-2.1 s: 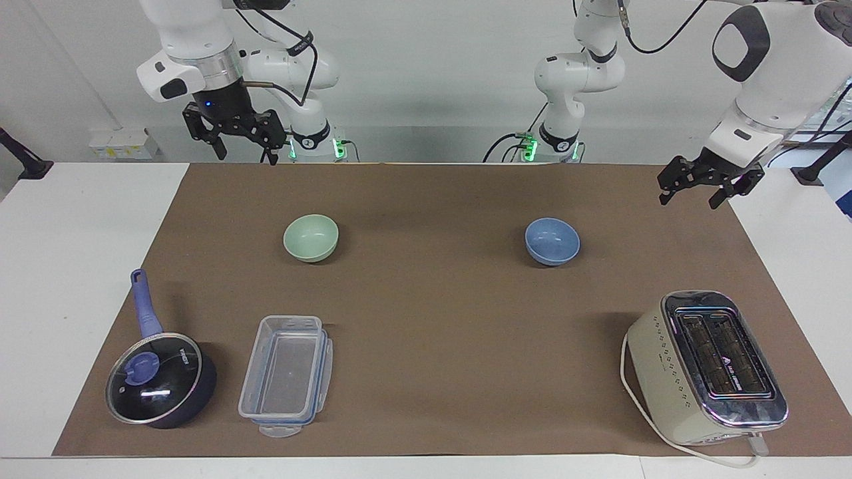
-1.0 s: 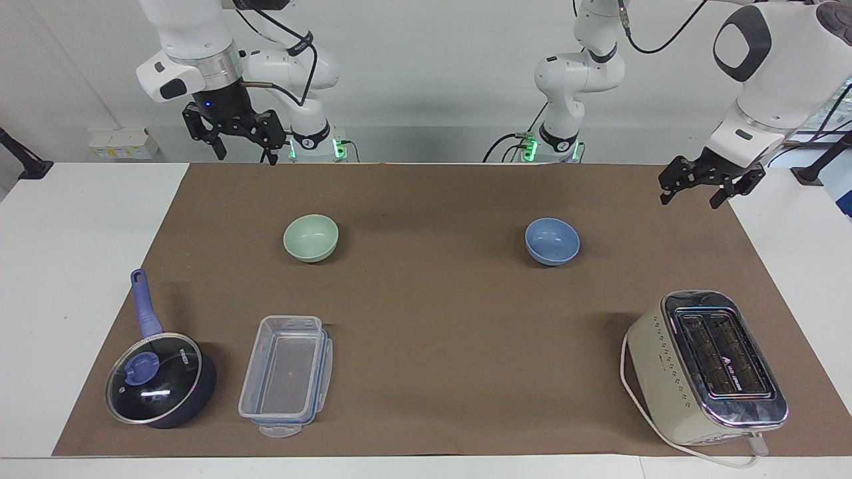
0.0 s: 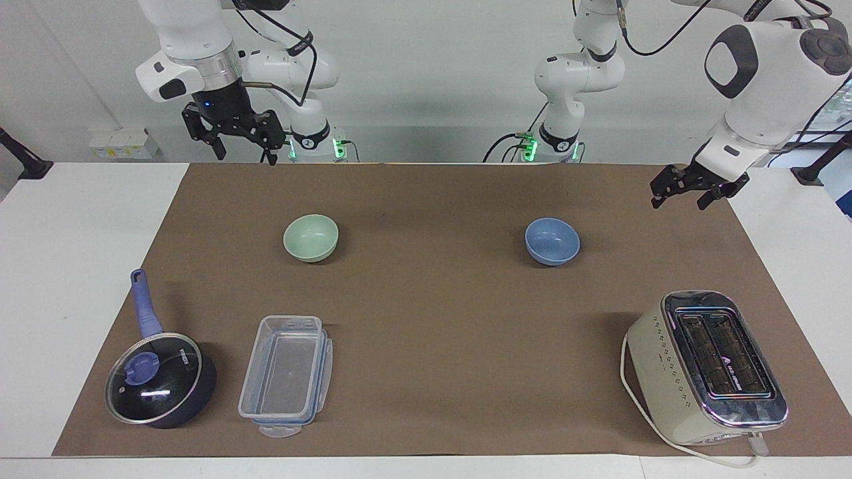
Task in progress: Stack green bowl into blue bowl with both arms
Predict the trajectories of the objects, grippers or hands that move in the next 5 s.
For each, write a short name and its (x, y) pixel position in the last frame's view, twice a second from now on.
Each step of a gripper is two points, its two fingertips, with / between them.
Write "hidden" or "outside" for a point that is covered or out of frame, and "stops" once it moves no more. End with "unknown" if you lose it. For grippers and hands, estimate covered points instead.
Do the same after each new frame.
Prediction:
blue bowl: (552, 241) (552, 241) (552, 241) (551, 241) (544, 241) (540, 237) (549, 242) (536, 246) (480, 234) (460, 231) (454, 231)
robot's left gripper: (646, 212)/(687, 212) (608, 219)/(648, 222) (575, 224)/(613, 230) (542, 238)/(576, 239) (545, 241)/(565, 242) (558, 245)/(562, 245) (573, 246)/(575, 246) (542, 248)/(545, 248) (489, 238)/(491, 238) (473, 237)/(475, 237) (468, 241)/(486, 244)

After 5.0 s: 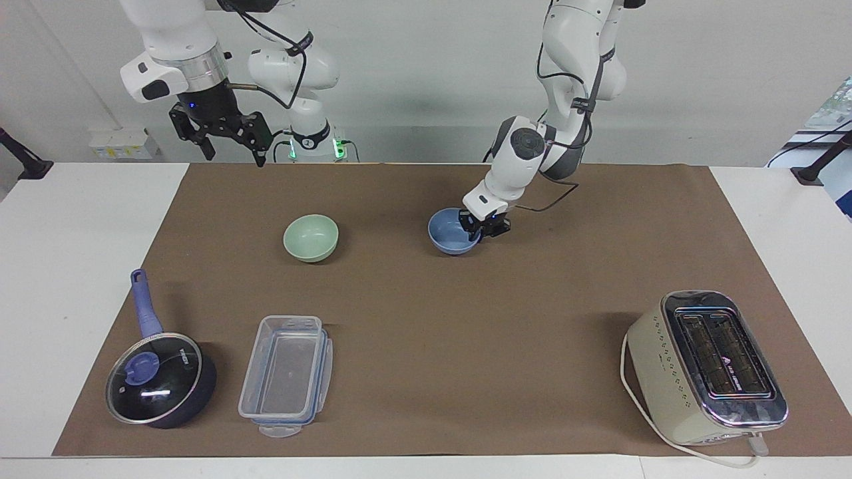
green bowl: (310, 238) (310, 238) (310, 238) (310, 238) (310, 238) (310, 238) (310, 238) (310, 238) (311, 239) (320, 237) (363, 218)
robot's left gripper: (468, 241)/(487, 244) (494, 244)/(527, 247) (549, 244)/(585, 243) (595, 228)/(634, 227) (628, 218)/(669, 215) (636, 209)/(677, 206) (640, 208)/(684, 206) (650, 208)/(694, 206) stops
robot's right gripper: (213, 157)/(260, 162) (213, 157)/(260, 162) (213, 157)/(261, 163) (222, 173)/(268, 177) (246, 225)/(287, 228) (263, 245)/(299, 244) (268, 250)/(302, 246) (276, 250)/(306, 243) (285, 249)/(294, 247) (299, 242)/(300, 241) (343, 228)/(344, 228)

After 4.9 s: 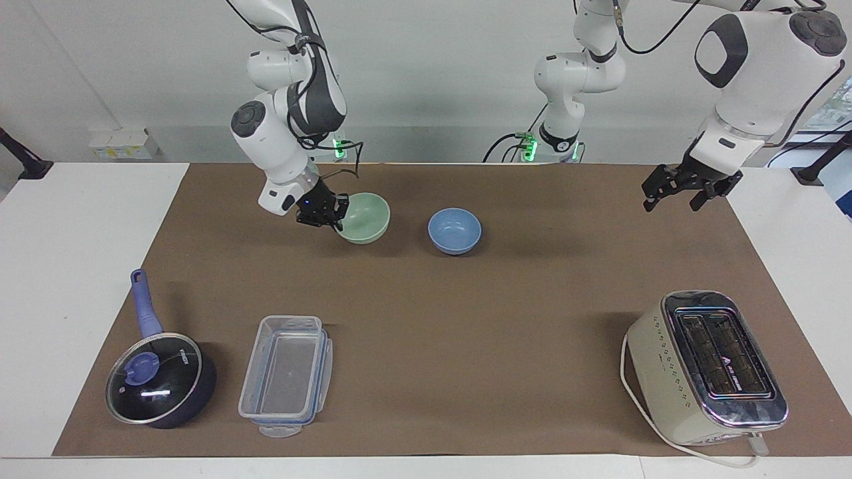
green bowl: (362, 218) (384, 212) (431, 207) (454, 221) stops
robot's right gripper: (336, 230)/(337, 229) (388, 214)/(389, 214) (424, 215)/(426, 215) (430, 231)/(431, 230) (432, 231)/(433, 231) (431, 232)/(432, 232) (425, 233)/(438, 230) (419, 231)/(442, 227) (358, 219)/(397, 216) (271, 197)/(316, 200) (237, 148)/(286, 155)

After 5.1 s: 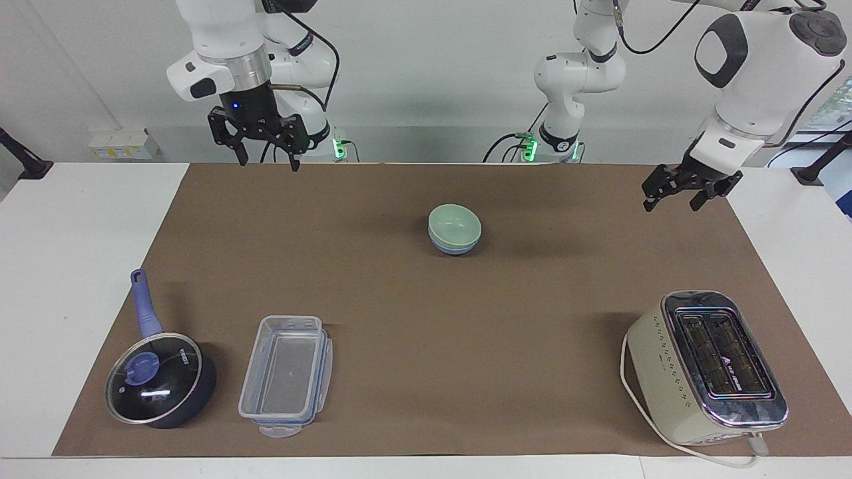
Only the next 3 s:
robot's right gripper: (235, 150)/(284, 156) (234, 167)/(281, 172) (234, 164)/(280, 168) (230, 161)/(276, 165) (226, 162)/(272, 166) stops

